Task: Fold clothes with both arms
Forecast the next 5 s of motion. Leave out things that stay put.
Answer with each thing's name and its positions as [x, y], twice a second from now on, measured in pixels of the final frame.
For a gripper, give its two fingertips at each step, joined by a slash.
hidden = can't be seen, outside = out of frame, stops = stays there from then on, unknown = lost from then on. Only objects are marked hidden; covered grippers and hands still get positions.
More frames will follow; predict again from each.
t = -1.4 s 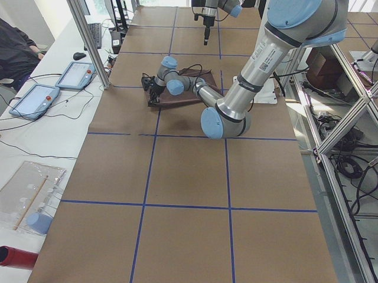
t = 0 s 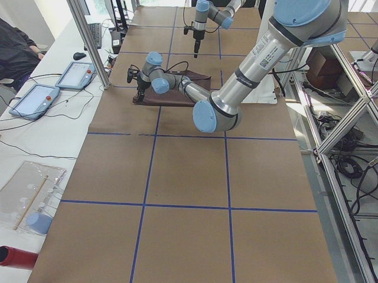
robot's left gripper: [137, 102]/[138, 91] [151, 97]/[152, 84] [154, 94]/[155, 82] stops
robot's right gripper: [196, 58]/[197, 54] [191, 71]/[192, 64] [199, 78]/[199, 69] [206, 80]/[205, 71] [207, 80]/[207, 71] [207, 80]/[207, 71] [205, 77]/[205, 68] [205, 70]/[205, 61] [195, 66]/[195, 57] [181, 74]/[181, 65] [177, 77]/[177, 68]

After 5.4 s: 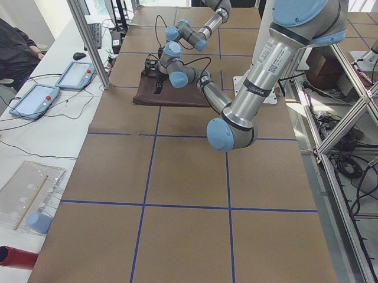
robot's left gripper: [156, 94]/[157, 81] [156, 93]/[157, 80] [167, 93]/[167, 80] [198, 99]/[193, 88] [212, 105]/[205, 96] [211, 106]/[205, 97] [211, 108]/[205, 99] [210, 108]/[205, 101] [208, 107]/[206, 104] [206, 103]/[206, 103] [204, 100]/[204, 100]
robot's right gripper: [175, 75]/[176, 66] [173, 70]/[173, 62] [171, 67]/[172, 59] [184, 64]/[185, 57] [189, 64]/[190, 58] [189, 64]/[190, 58] [189, 64]/[190, 58] [189, 64]/[190, 58] [189, 64]/[190, 58] [189, 64]/[190, 58] [195, 68]/[199, 62]

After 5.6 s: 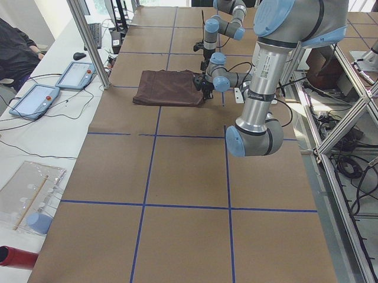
dark brown cloth: [171, 88] [171, 88] [171, 88] [171, 88] [170, 88] [170, 88] [171, 87] [176, 87] [187, 89] [191, 90] [184, 91]
robot's left gripper: [204, 101]/[204, 100] [203, 101]/[203, 100] [203, 100]/[203, 100] [203, 100]/[203, 100] [202, 100]/[202, 100] [202, 100]/[201, 100] [202, 99]/[201, 99] [211, 95]/[211, 95] [230, 90]/[230, 89] [219, 83]/[219, 83] [190, 84]/[190, 84]
robot's right gripper: [205, 77]/[212, 71] [204, 79]/[210, 73] [201, 79]/[207, 73] [200, 79]/[206, 73] [200, 80]/[205, 74] [201, 79]/[202, 77] [200, 77]/[200, 77] [204, 73]/[204, 72] [212, 69]/[212, 69] [202, 66]/[202, 66] [183, 68]/[184, 68]

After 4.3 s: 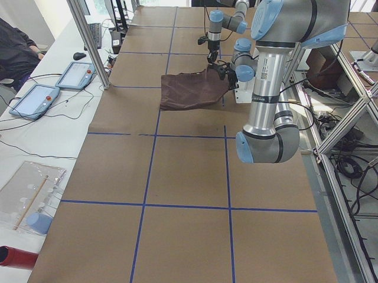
dark brown cloth: [193, 90] [187, 91] [181, 92] [177, 91] [175, 91] stops
robot's left gripper: [229, 85]/[229, 85] [200, 83]/[200, 83] [182, 88]/[182, 87] [159, 97]/[159, 96] [140, 106]/[140, 97] [142, 107]/[142, 94] [143, 108]/[145, 96] stops
robot's right gripper: [209, 68]/[209, 68] [190, 67]/[190, 66] [178, 72]/[179, 71] [165, 75]/[166, 74] [150, 67]/[156, 63] [152, 68]/[159, 63] [163, 80]/[168, 72] [169, 85]/[171, 75] stops

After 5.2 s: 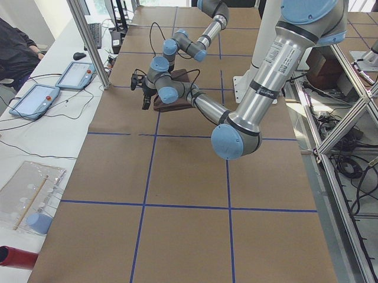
robot's left gripper: [144, 109]/[145, 96] [144, 109]/[146, 96] [143, 108]/[145, 95] [123, 133]/[132, 120] [107, 175]/[121, 158] [123, 202]/[137, 183] [144, 216]/[154, 195] [158, 205]/[164, 184] stops
robot's right gripper: [168, 84]/[168, 73] [161, 77]/[161, 67] [150, 61]/[150, 51] [152, 27]/[152, 20] [167, 4]/outside [180, 3]/outside [184, 6]/[185, 1] [187, 7]/[188, 3] [191, 7]/[192, 3] [189, 1]/outside [190, 0]/outside

